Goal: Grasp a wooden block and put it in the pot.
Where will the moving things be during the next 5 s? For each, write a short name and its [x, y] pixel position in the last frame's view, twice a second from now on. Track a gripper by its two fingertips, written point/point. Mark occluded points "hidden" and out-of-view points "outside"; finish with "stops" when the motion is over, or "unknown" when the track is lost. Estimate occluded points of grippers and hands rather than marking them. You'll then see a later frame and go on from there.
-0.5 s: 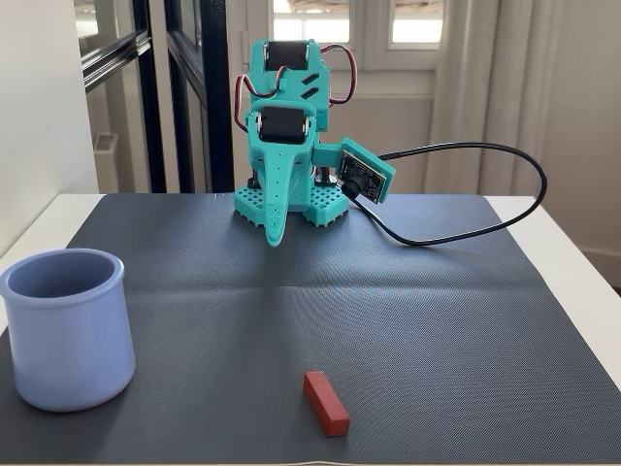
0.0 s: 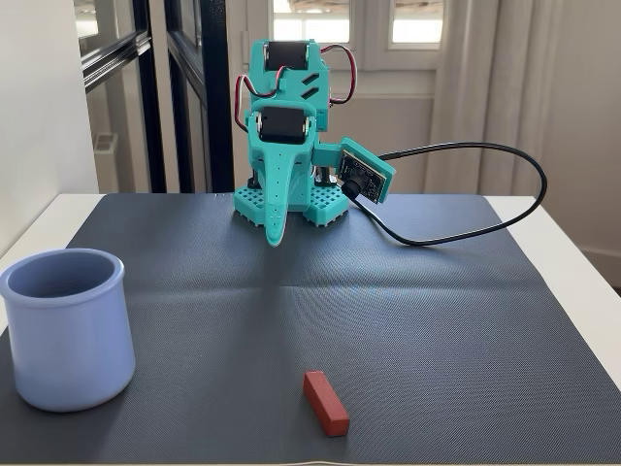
gripper: [272, 242]/[272, 242] [272, 242]/[272, 242] [272, 242]/[272, 242] [272, 242]/[272, 242] [288, 244]/[288, 243] [390, 227]/[390, 226] [453, 259]/[452, 259] [368, 311]/[367, 311] [346, 360]/[345, 360] [317, 387]/[283, 388] [350, 385]/[318, 388]

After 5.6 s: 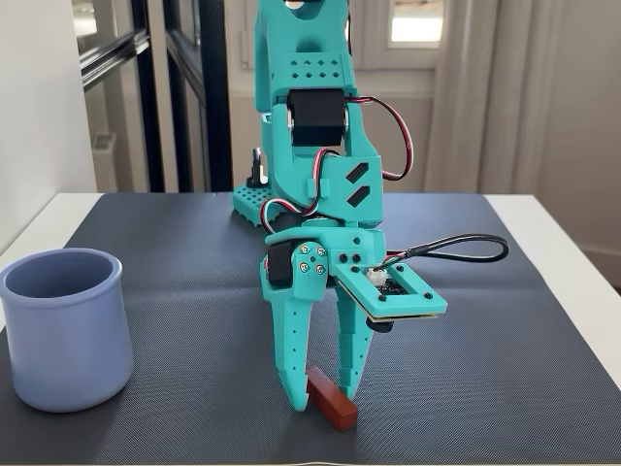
red wooden block: [331, 398] [336, 397] [232, 310] [114, 247] [58, 231] hidden hidden hidden hidden hidden hidden
gripper: [341, 413]/[309, 416] [335, 412]/[323, 413] [253, 329]/[241, 327] [105, 246]/[91, 240] [52, 236]/[39, 230] [71, 245]/[54, 238] [128, 214]/[127, 214] [224, 154]/[224, 154] [256, 240]/[256, 240] stops

